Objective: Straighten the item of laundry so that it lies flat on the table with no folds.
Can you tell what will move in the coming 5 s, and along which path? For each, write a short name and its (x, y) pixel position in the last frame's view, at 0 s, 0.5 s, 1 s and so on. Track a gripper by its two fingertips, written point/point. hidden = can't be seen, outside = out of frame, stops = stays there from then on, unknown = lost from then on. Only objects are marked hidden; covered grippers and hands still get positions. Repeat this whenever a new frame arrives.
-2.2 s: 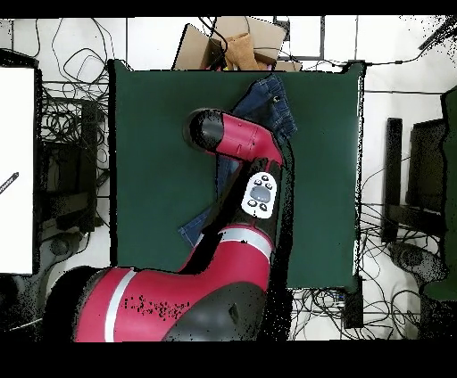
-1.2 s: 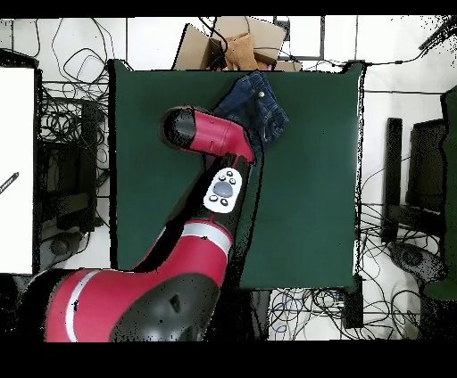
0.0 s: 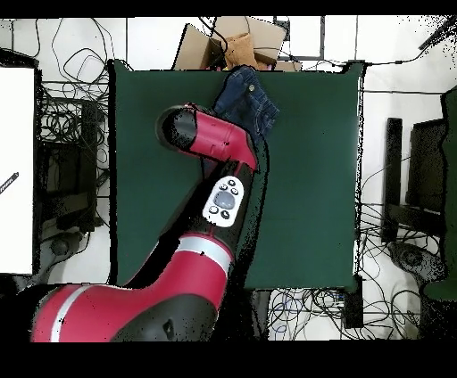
blue denim jeans: (228, 153) (228, 153) (221, 154) (216, 155) (216, 155) (216, 155) (213, 156) (207, 156) stops
gripper: (211, 116)/(211, 116) (214, 118)/(214, 118) (199, 122)/(199, 122) (192, 126)/(192, 126) (194, 127)/(194, 127) (194, 128)/(194, 128) (185, 127)/(185, 127) (172, 132)/(172, 132) (167, 134)/(167, 134) stops

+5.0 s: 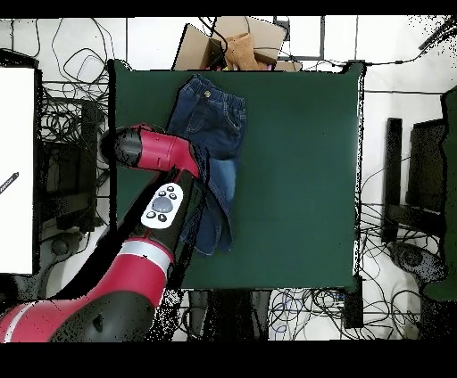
blue denim jeans: (204, 157) (200, 158) (193, 159) stops
gripper: (168, 134)/(168, 134) (161, 137)/(161, 137) (151, 141)/(151, 141) (144, 137)/(157, 142) (145, 134)/(158, 139) (147, 139)/(160, 145) (156, 144)/(169, 151) (185, 144)/(197, 153) (200, 154)/(204, 158) (201, 162)/(201, 162) (201, 162)/(201, 162)

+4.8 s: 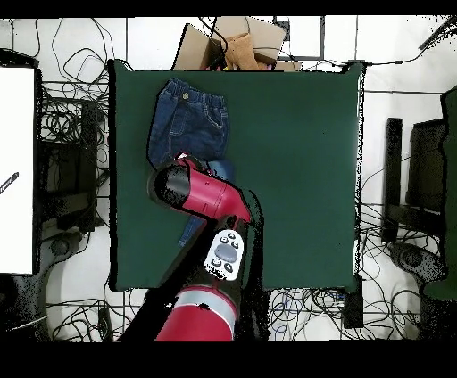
gripper: (201, 163)/(201, 163) (200, 163)/(200, 163) (196, 170)/(196, 170) (189, 169)/(189, 169) (181, 169)/(181, 169) (173, 169)/(173, 169) (171, 166)/(171, 166) (185, 160)/(185, 160) (208, 149)/(208, 149) (212, 136)/(218, 140) (212, 130)/(224, 139)

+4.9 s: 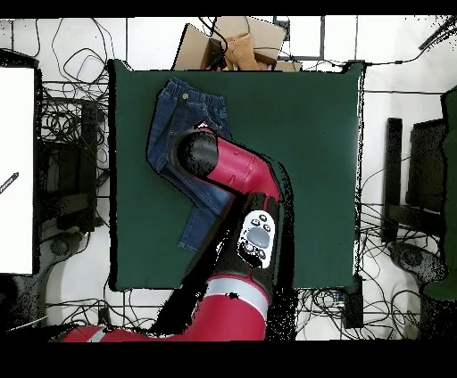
gripper: (212, 130)/(224, 139) (211, 129)/(223, 138) (213, 133)/(224, 141) (215, 135)/(227, 143) (215, 133)/(227, 141) (223, 136)/(234, 143) (216, 137)/(227, 144) (200, 133)/(213, 139) (198, 134)/(211, 140) (202, 145)/(214, 151) (202, 156)/(214, 162)

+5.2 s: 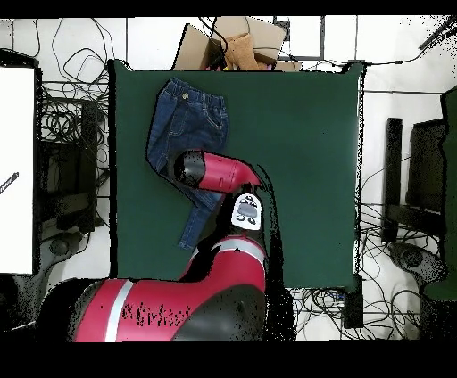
gripper: (200, 157)/(212, 163) (199, 159)/(211, 164) (197, 159)/(209, 165) (198, 163)/(199, 164) (199, 164)/(199, 164) (199, 164)/(199, 164) (194, 168)/(194, 168) (187, 172)/(187, 172) (180, 177)/(180, 177) stops

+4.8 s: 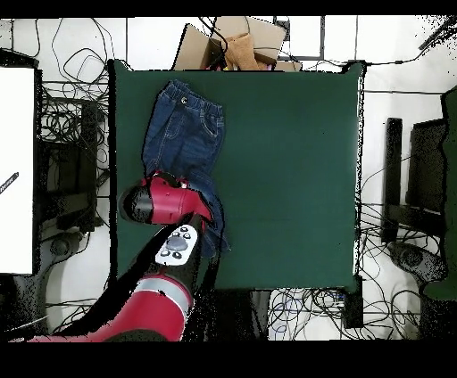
blue denim jeans: (186, 164) (186, 164) (183, 165) (183, 167) (187, 171) (190, 177) stops
gripper: (180, 177)/(180, 177) (179, 177)/(179, 177) (171, 178)/(171, 178) (176, 185)/(176, 185) (199, 193)/(199, 193) (192, 211)/(192, 211) (184, 216)/(184, 216) (181, 213)/(190, 218) (180, 212)/(192, 217) (182, 211)/(194, 217) (184, 205)/(197, 212)

